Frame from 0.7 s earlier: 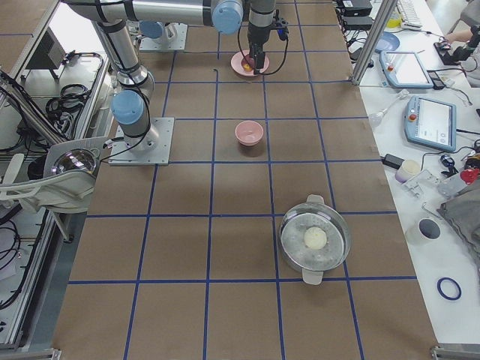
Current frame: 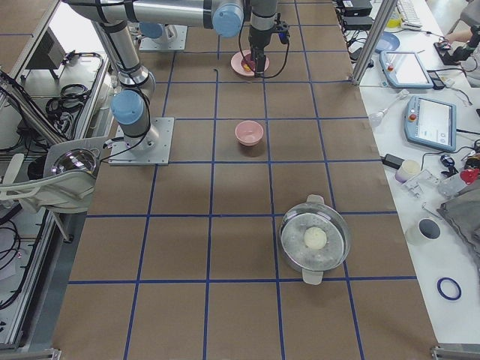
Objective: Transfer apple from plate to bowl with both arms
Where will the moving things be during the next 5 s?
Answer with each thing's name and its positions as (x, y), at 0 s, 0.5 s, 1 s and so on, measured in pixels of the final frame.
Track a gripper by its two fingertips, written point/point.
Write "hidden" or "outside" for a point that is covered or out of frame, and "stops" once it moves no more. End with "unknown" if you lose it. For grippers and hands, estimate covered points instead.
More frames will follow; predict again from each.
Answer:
red-yellow apple: (247, 65) (247, 65) (247, 65) (247, 65) (247, 65) hidden hidden hidden (259, 52) (261, 49) (263, 47)
left gripper: outside outside outside outside outside outside (253, 65)/(253, 58) (256, 62)/(256, 55) (259, 58)/(259, 51) (263, 54)/(263, 47) (265, 51)/(265, 45)
right gripper: (259, 76)/(258, 71) (258, 75)/(257, 70) (258, 74)/(257, 69) (256, 72)/(255, 67) (253, 70)/(252, 65) (259, 99)/(257, 94) (265, 130)/(262, 125) (262, 140)/(260, 134) (257, 148)/(256, 142) (255, 150)/(254, 144) (254, 141)/(253, 137)

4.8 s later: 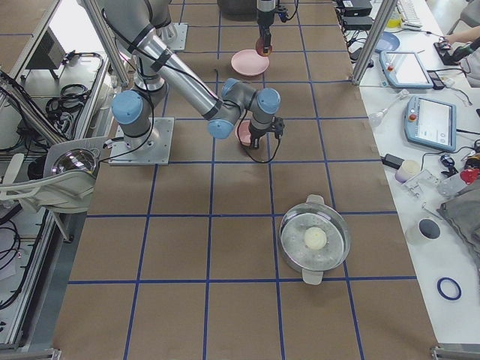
red-yellow apple: (263, 47) (263, 46) (262, 45) (262, 43) hidden hidden hidden hidden (248, 89) stops
pink bowl: (249, 133) (251, 118) (252, 104) (253, 91) (251, 90) stops
left gripper: (265, 52)/(265, 45) (265, 50)/(265, 44) (265, 49)/(264, 43) (264, 48)/(264, 42) (260, 52)/(260, 46) (256, 56)/(256, 49) (253, 66)/(253, 60) (251, 83)/(251, 77) (251, 92)/(251, 85) outside outside
right gripper: (254, 148)/(253, 144) (254, 133)/(253, 129) (254, 119)/(253, 115) (254, 106)/(254, 102) (254, 111)/(254, 106) (255, 115)/(255, 110) (261, 115)/(260, 109) (270, 109)/(270, 103) (275, 101)/(274, 96) (273, 92)/(273, 86) (272, 82)/(271, 77)

